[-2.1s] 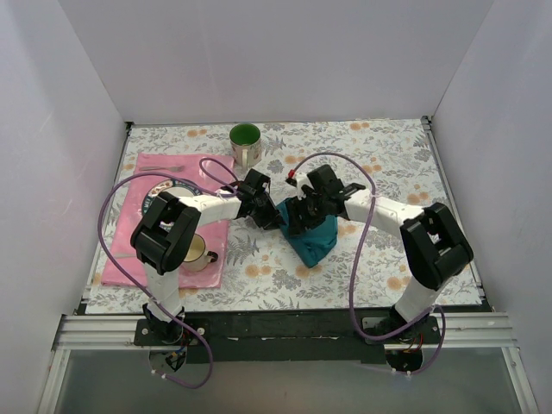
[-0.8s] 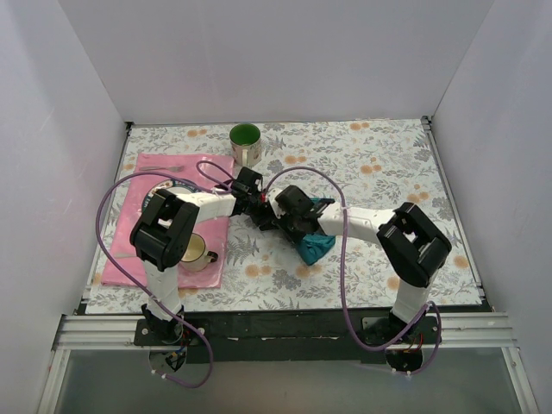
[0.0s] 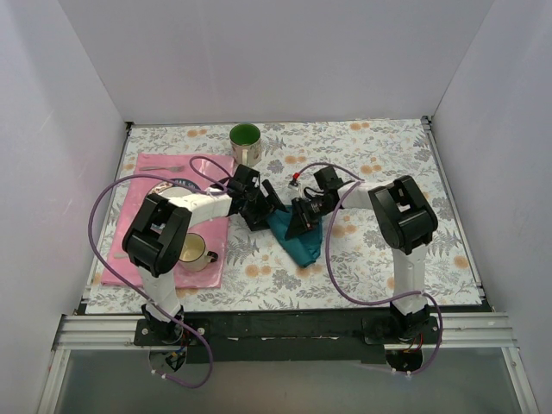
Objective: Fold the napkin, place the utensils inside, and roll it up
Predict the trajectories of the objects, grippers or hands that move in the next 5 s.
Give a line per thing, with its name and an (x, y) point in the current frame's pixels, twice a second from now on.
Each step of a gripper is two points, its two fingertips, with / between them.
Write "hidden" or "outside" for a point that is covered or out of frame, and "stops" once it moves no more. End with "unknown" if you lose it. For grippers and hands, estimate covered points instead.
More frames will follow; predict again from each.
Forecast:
robot's left gripper: (269, 227)/(287, 212) (270, 229)/(288, 216) (260, 238)/(278, 225) (276, 230)/(284, 224) (278, 230)/(281, 228) (280, 232)/(283, 229) (280, 232)/(283, 229) (278, 233)/(287, 224) (272, 232)/(286, 218) (274, 232)/(290, 218) (280, 232)/(288, 226)
robot's right gripper: (286, 238)/(287, 238) (287, 240)/(289, 240) (287, 240)/(289, 240) (287, 240)/(288, 240) (288, 233)/(299, 227) (280, 247)/(294, 234) (285, 239)/(290, 234) (289, 237)/(289, 237) (293, 233)/(293, 233) (289, 235)/(289, 235) (291, 237)/(291, 237)

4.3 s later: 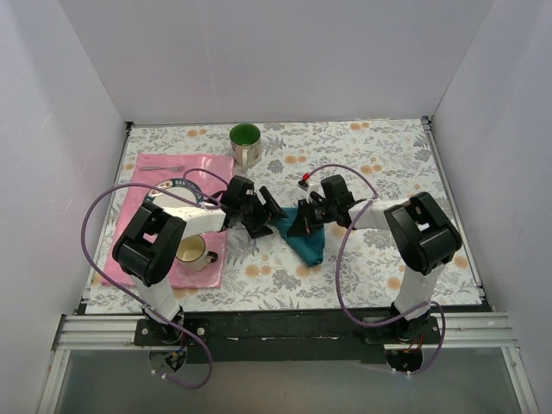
robot's right gripper: (289, 234)/(289, 234) (290, 236)/(290, 236) (292, 234)/(295, 234) (285, 247)/(298, 232) (292, 241)/(300, 229) (292, 233)/(293, 232) (287, 235)/(288, 235) (292, 239)/(292, 239) (291, 238)/(301, 231) (286, 249)/(297, 235) (290, 243)/(302, 228)

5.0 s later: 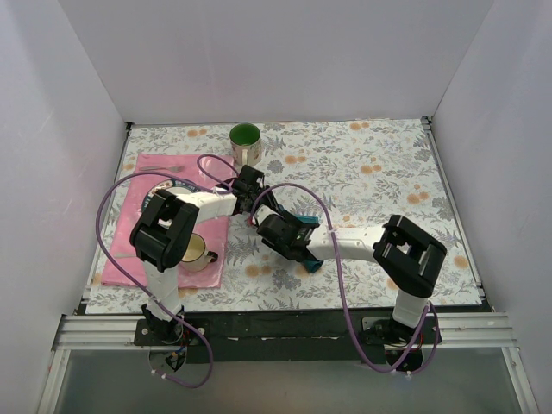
robot's left gripper: (277, 223)/(284, 218) (274, 221)/(291, 211) (270, 224)/(290, 212) (278, 222)/(288, 216) (278, 222)/(286, 218) (279, 222)/(287, 217) (279, 222)/(293, 213) stops
robot's right gripper: (290, 243)/(302, 228) (295, 235)/(299, 231) (291, 232)/(295, 230) (291, 235)/(294, 235) (288, 231)/(303, 225) (287, 245)/(304, 227) (292, 239)/(298, 233) (291, 235)/(295, 233) (292, 238)/(295, 238) (293, 234)/(303, 232) (282, 241)/(300, 229)

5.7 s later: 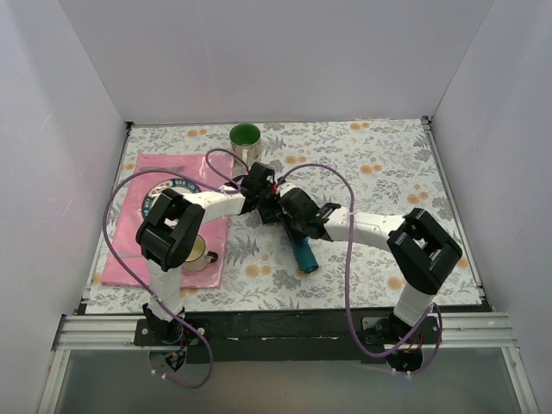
robot's right gripper: (291, 233)/(297, 230) (295, 233)/(298, 232) (297, 233)/(304, 232) (285, 240)/(305, 228) (294, 234)/(304, 228) (294, 236)/(299, 234) (300, 233)/(304, 232) (297, 234)/(304, 233) (287, 242)/(307, 230) (294, 239)/(310, 229) (300, 238)/(306, 234)

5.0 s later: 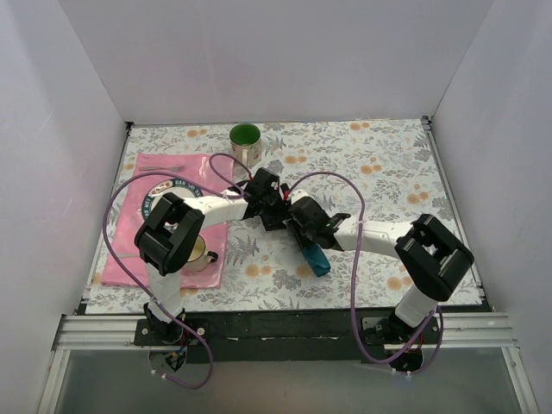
robot's left gripper: (284, 227)/(301, 217) (283, 229)/(302, 217) (288, 227)/(299, 220) (289, 227)/(297, 222) (289, 227)/(297, 222) (284, 227)/(301, 217) (275, 229)/(296, 216) (286, 228)/(304, 216) (284, 229)/(303, 217) (267, 233)/(290, 221) (250, 226)/(274, 213)
robot's right gripper: (300, 238)/(306, 235) (300, 236)/(304, 234) (297, 233)/(300, 232) (295, 237)/(310, 231) (293, 249)/(311, 234) (299, 239)/(308, 232) (298, 235)/(305, 231) (296, 236)/(302, 234) (290, 238)/(303, 233) stops

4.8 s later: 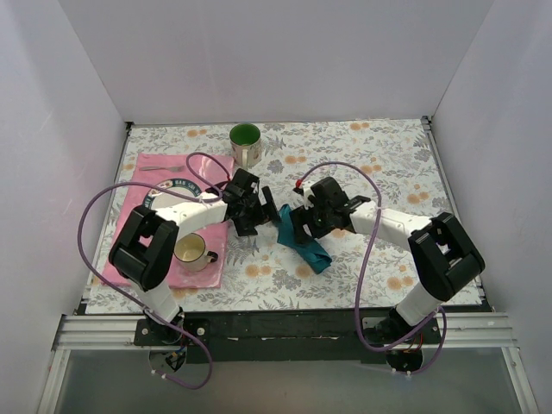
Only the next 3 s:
teal cloth napkin: (301, 241) (301, 243) (304, 243) (325, 219) (362, 196) (380, 180) (385, 173)
robot's left gripper: (256, 232)/(280, 220) (241, 223)/(265, 209) (239, 223)/(263, 208) (242, 224)/(266, 210) (252, 224)/(274, 210) (257, 226)/(278, 212) (258, 226)/(279, 212)
robot's right gripper: (296, 241)/(313, 231) (286, 238)/(304, 226) (292, 236)/(304, 228) (312, 215)/(318, 214) (362, 186)/(369, 189) (386, 166)/(395, 174) (381, 163)/(401, 176)

